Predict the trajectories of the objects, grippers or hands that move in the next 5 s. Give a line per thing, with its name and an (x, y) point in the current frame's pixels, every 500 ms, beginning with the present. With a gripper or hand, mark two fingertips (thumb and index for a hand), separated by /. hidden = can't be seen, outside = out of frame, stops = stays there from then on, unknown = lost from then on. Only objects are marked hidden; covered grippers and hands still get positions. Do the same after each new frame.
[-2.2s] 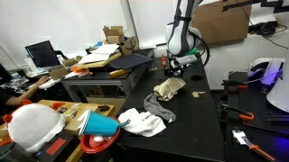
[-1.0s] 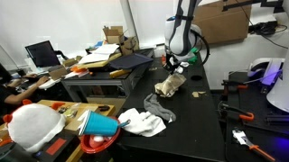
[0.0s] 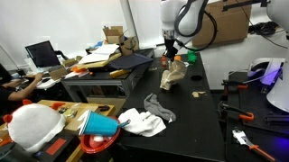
beige checked towel: (173, 75) (178, 80) (180, 83) stops
white VR controller: hidden hidden hidden hidden hidden (262, 20) (259, 27) (258, 31) (265, 34) (270, 36) (270, 35)
seated person's right hand: (39, 74)/(43, 73) (42, 75)/(47, 74) (44, 75)/(48, 74) (44, 75)/(48, 74) (44, 75)/(48, 74) (44, 75)/(48, 74) (44, 75)/(48, 74) (44, 75)/(49, 74) (45, 75)/(49, 74) (44, 77)/(49, 76) (45, 77)/(50, 77)
operator's hand: outside outside outside outside outside (260, 17)/(256, 26) (256, 25)/(251, 32) (255, 30)/(251, 37) (262, 32)/(258, 41) (267, 34)/(263, 43) (266, 33)/(264, 42)
gripper: (172, 61)/(172, 61) (179, 69)/(178, 70) (181, 66)/(177, 72) (178, 57)/(174, 65) (176, 57)/(178, 63) (172, 55)/(175, 59) (171, 55)/(173, 58) (162, 70)/(164, 73) (156, 76)/(159, 78) (160, 82)/(164, 82) (164, 83)/(168, 82)

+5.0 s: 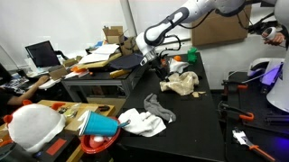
beige checked towel: (180, 83) (179, 83) (175, 82) (169, 82) (169, 83) stops
white VR controller: (270, 35) (269, 27) (265, 23) (260, 19) hidden hidden hidden hidden hidden hidden hidden
operator's hand: (266, 33)/(264, 42) (265, 26)/(263, 35) (261, 23)/(258, 33) (257, 21)/(252, 31) outside outside outside outside outside outside outside
gripper: (164, 83)/(168, 82) (164, 83)/(165, 82) (159, 78)/(159, 78) (155, 70)/(155, 70) (155, 67)/(157, 68) (165, 68)/(169, 69) (173, 68)/(180, 66) (175, 63)/(184, 62) (178, 64)/(188, 63) (180, 67)/(191, 67) (182, 70)/(193, 70)

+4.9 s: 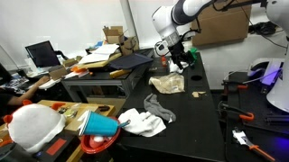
beige checked towel: (168, 84) (168, 84) (168, 84) (168, 84) (168, 84) (169, 83) (174, 81) (175, 80) (175, 84) (175, 87) (175, 87)
seated person's right hand: (46, 78)/(50, 77) (46, 77)/(50, 77) (46, 77)/(50, 77) (46, 78)/(50, 77) (46, 78)/(50, 78) (46, 78)/(50, 78) (43, 76)/(48, 75) (40, 72)/(45, 71) (42, 74)/(47, 73) stops
gripper: (182, 70)/(192, 70) (180, 69)/(191, 70) (177, 71)/(188, 73) (175, 77)/(185, 79) (177, 80)/(180, 81) (180, 77)/(180, 78) (180, 76)/(180, 76) (179, 75)/(179, 75) (182, 69)/(180, 73) (181, 60)/(176, 69) (182, 63)/(181, 70)

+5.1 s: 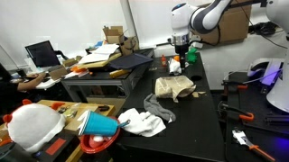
gripper: (182, 65)/(183, 72) (179, 71)/(180, 75) (179, 78)/(179, 78) (183, 80)/(183, 81) (182, 76)/(182, 76) (180, 71)/(180, 71) (175, 66)/(175, 67) (168, 58)/(169, 64) (165, 59)/(164, 63) (164, 60)/(158, 64) (174, 65)/(168, 70)

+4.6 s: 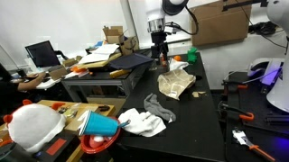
beige checked towel: (176, 83) (176, 83) (176, 83) (176, 83) (176, 83) (176, 86) (176, 88) (176, 90) stops
seated person's right hand: (42, 74)/(47, 72) (42, 74)/(47, 72) (42, 74)/(47, 72) (42, 74)/(47, 72) (41, 75)/(46, 73) (41, 74)/(46, 73) (45, 77)/(50, 76) stops
seated person's left hand: (36, 76)/(39, 74) (36, 76)/(39, 74) (36, 76)/(39, 74) (36, 76)/(39, 74) (35, 76)/(38, 75) (35, 76)/(38, 75) (23, 82)/(26, 79) (21, 83)/(24, 80) stops
gripper: (165, 61)/(159, 65) (177, 66)/(171, 72) (188, 73)/(186, 77) (184, 76)/(184, 76) (180, 80)/(180, 80) (183, 89)/(183, 89) (181, 92)/(181, 92) (180, 96)/(180, 96) (178, 102)/(178, 102) (174, 89)/(171, 92) (174, 75)/(171, 80)

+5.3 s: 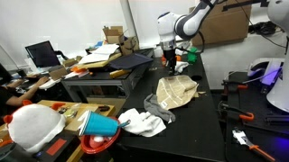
beige checked towel: (177, 92) (177, 92) (177, 92) (176, 91) (175, 87) (173, 83) stops
seated person's right hand: (45, 78)/(50, 78) (45, 78)/(50, 78) (45, 78)/(50, 78) (45, 78)/(50, 78) (45, 78)/(50, 78) (40, 73)/(45, 72) stops
seated person's left hand: (21, 83)/(24, 81) (21, 83)/(24, 81) (21, 83)/(24, 81) (21, 83)/(24, 81) (21, 83)/(24, 81) (21, 83)/(24, 81) (28, 80)/(31, 78) (35, 76)/(38, 75) stops
gripper: (173, 73)/(172, 75) (167, 73)/(167, 73) (162, 76)/(161, 76) (165, 84)/(165, 84) (165, 80)/(165, 80) (165, 74)/(165, 74) (159, 75)/(159, 75) (153, 71)/(153, 71) (157, 77)/(157, 77) (171, 90)/(171, 90) (172, 92)/(172, 92)

